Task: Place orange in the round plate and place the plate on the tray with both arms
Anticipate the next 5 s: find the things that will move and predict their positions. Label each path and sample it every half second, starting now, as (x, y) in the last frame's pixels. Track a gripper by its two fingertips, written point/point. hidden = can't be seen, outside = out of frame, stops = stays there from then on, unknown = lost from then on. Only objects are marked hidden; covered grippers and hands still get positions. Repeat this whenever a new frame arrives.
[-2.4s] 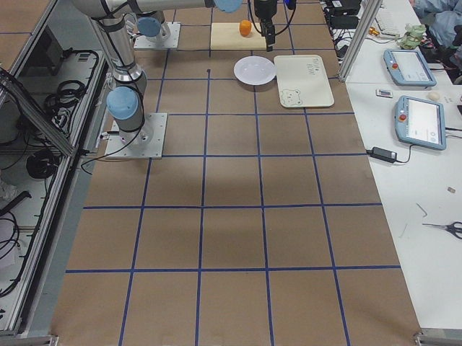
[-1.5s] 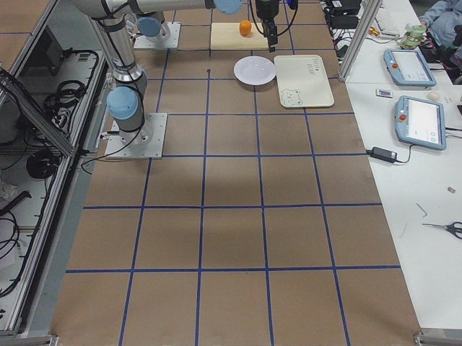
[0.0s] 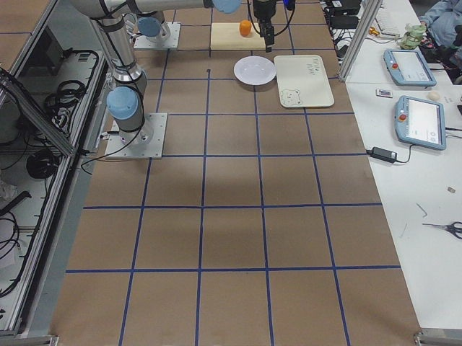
left gripper: outside outside outside outside (251, 27)/(251, 22) (248, 31)/(248, 25) (251, 29)/(251, 23) (256, 25)/(256, 19) (260, 25)/(260, 20) (262, 38)/(261, 33) (263, 52)/(263, 46)

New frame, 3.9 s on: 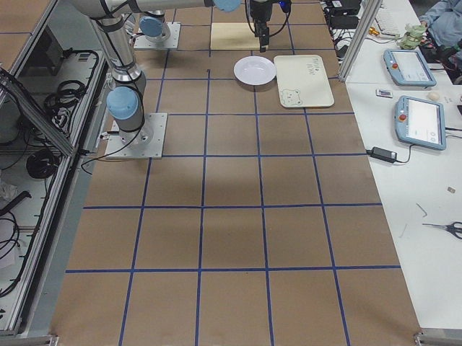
left gripper: (260, 22)/(260, 17) (261, 35)/(261, 30) (263, 49)/(262, 43) (264, 62)/(263, 56) outside outside outside outside outside outside outside
right gripper: (263, 52)/(262, 47) (264, 54)/(263, 48) (265, 55)/(264, 50) (266, 57)/(265, 51) (268, 67)/(267, 61) (270, 77)/(269, 71) (271, 86)/(270, 79) (266, 85)/(265, 80) (261, 85)/(261, 80) (258, 84)/(258, 80) (266, 80)/(266, 76)

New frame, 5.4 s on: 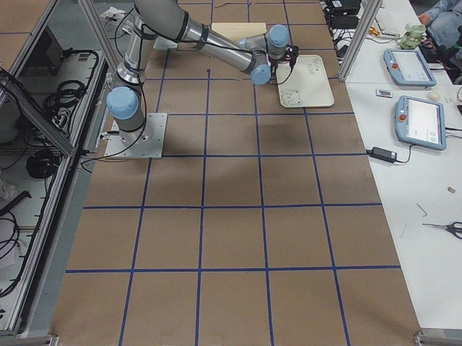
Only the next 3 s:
right gripper: (273, 76)/(273, 73) (287, 82)/(287, 78) (300, 87)/(300, 83) (306, 84)/(306, 79) (296, 75)/(295, 68) (278, 62)/(278, 57) (264, 52)/(263, 47)

